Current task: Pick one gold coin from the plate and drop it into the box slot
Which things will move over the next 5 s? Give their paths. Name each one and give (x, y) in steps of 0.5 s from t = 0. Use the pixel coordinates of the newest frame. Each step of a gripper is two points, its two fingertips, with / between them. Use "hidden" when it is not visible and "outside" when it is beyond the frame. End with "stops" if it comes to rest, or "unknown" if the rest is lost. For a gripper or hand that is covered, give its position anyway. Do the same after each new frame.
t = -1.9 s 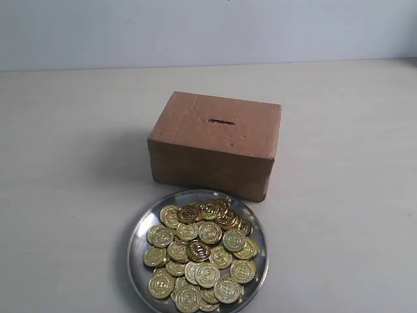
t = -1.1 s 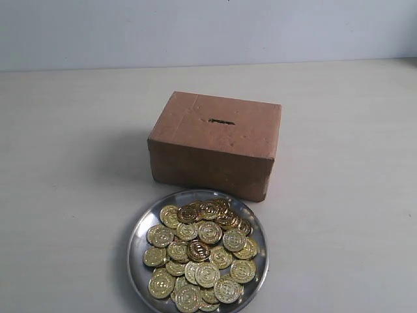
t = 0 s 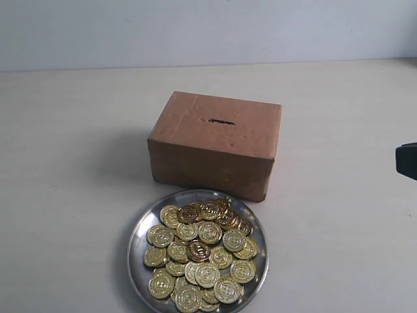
black robot gripper: (397, 163)/(397, 155) (397, 164)/(397, 156) (393, 171)/(392, 163) (336, 156)/(332, 145) (277, 267)/(274, 258) (212, 302)/(215, 291) (193, 304)/(203, 286) (202, 312)/(209, 291) (204, 312)/(211, 293) (195, 312)/(205, 290) (191, 312)/(202, 288)

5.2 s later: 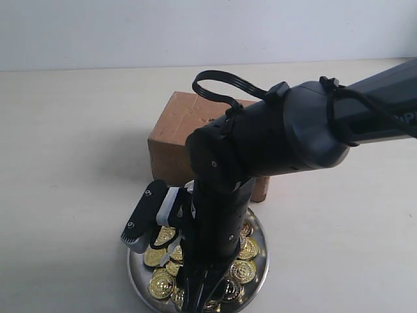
black robot gripper: (192, 312)/(202, 288) (191, 312)/(202, 288) (191, 312)/(201, 287) (190, 312)/(201, 287) (190, 312)/(200, 287) (189, 311)/(199, 287) (191, 302)/(199, 286) (191, 305)/(199, 287) (194, 303)/(199, 289) (194, 300)/(198, 290) (196, 297)/(199, 289)

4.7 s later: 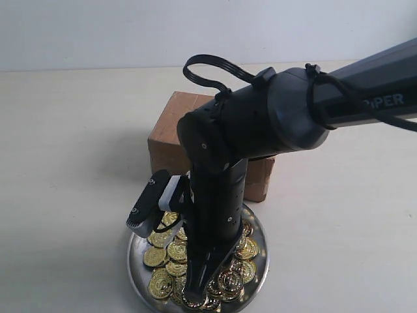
gold coin: hidden hidden hidden hidden (216, 90) (222, 100) (220, 114) hidden hidden hidden hidden
black robot gripper: (194, 298)/(198, 290) (196, 297)/(200, 288) (199, 295)/(202, 287) (204, 193)/(208, 186) (210, 90)/(215, 85) (218, 101)/(222, 96) (215, 114)/(220, 110) (211, 102)/(216, 98) (208, 91)/(213, 87) outside (410, 10)/(412, 7)

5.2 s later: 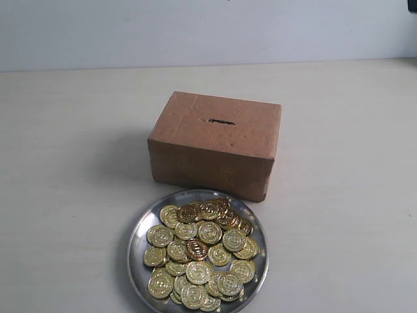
black robot gripper: (410, 10)/(412, 7) outside (412, 191)/(409, 184) (409, 197)/(405, 189) outside outside outside outside outside outside outside

